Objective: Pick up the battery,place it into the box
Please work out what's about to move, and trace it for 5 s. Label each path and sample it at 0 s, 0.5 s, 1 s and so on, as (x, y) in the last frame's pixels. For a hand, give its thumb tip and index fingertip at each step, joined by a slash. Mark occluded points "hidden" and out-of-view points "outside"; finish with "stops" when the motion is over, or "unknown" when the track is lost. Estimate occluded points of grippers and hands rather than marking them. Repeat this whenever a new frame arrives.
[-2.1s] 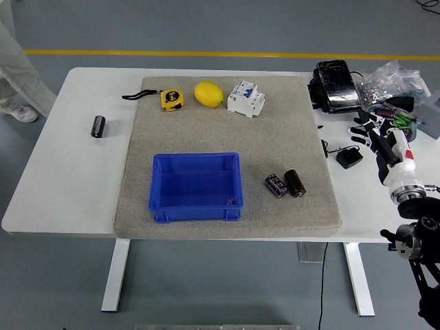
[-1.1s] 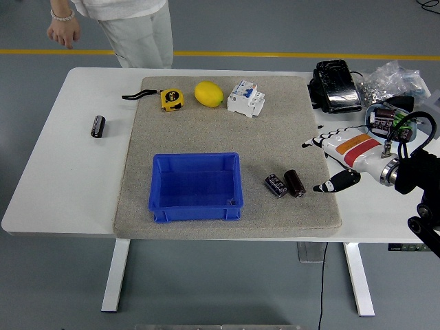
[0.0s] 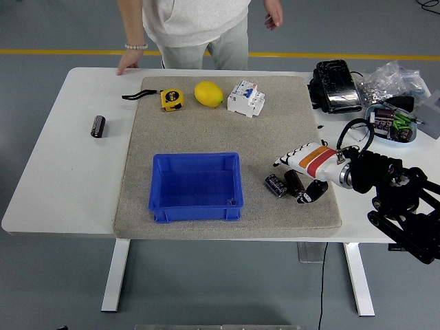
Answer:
long dark brown cylindrical battery: (295, 184) (295, 184) (296, 184) (298, 184) (275, 166) (223, 178) (200, 190) stops
robot hand: (298, 201)/(274, 165) (300, 201)/(278, 168) (300, 201)/(285, 173) (303, 201)/(288, 174) (282, 182)/(264, 155) (233, 188)/(206, 154) (220, 182)/(178, 136) (250, 170)/(214, 127) (279, 195)/(248, 167) (286, 200)/(258, 172) (287, 198)/(265, 174)
human hand on the right: (266, 19)/(266, 25) (276, 71)/(299, 74) (280, 73)/(301, 75) stops

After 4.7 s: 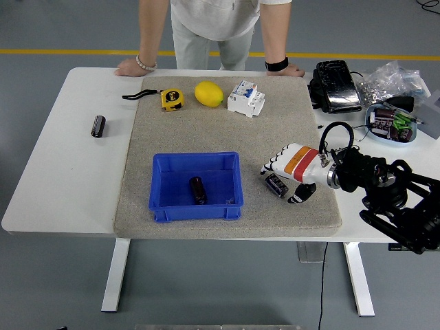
short black cylindrical battery: (276, 186) (276, 186) (279, 184) (282, 175) (269, 153) (225, 172) (188, 190) (176, 183) (176, 174) stops
robot hand: (288, 201)/(261, 173) (287, 196)/(267, 175) (291, 187)/(267, 177) (294, 179)/(270, 167) (280, 157)/(258, 144) (238, 176)/(212, 163) (221, 187)/(189, 163) (227, 177)/(195, 143) (256, 160)/(240, 122) (295, 147)/(300, 107) (330, 132)/(342, 113)
human hand on the left: (134, 71)/(115, 73) (134, 71)/(115, 73) (134, 71)/(115, 73) (134, 71)/(115, 73) (134, 71)/(115, 73) (134, 71)/(115, 73) (131, 55)/(121, 58) outside outside outside outside
human hand on the right: (280, 73)/(301, 75) (280, 73)/(301, 75) (280, 73)/(301, 75) (280, 73)/(301, 75) (280, 73)/(301, 75) (280, 73)/(301, 75) (266, 63)/(276, 68) (177, 25)/(180, 29) outside outside outside

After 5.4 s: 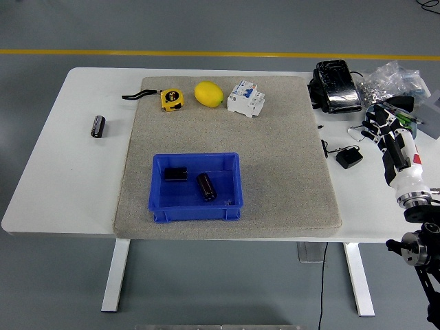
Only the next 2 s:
long dark brown cylindrical battery: (206, 187) (199, 189) (201, 188) (196, 190) (203, 188)
robot hand: (375, 106)/(366, 114) (384, 101)/(371, 106) (383, 105)/(370, 106) (386, 98)/(372, 98) (390, 92)/(376, 92)

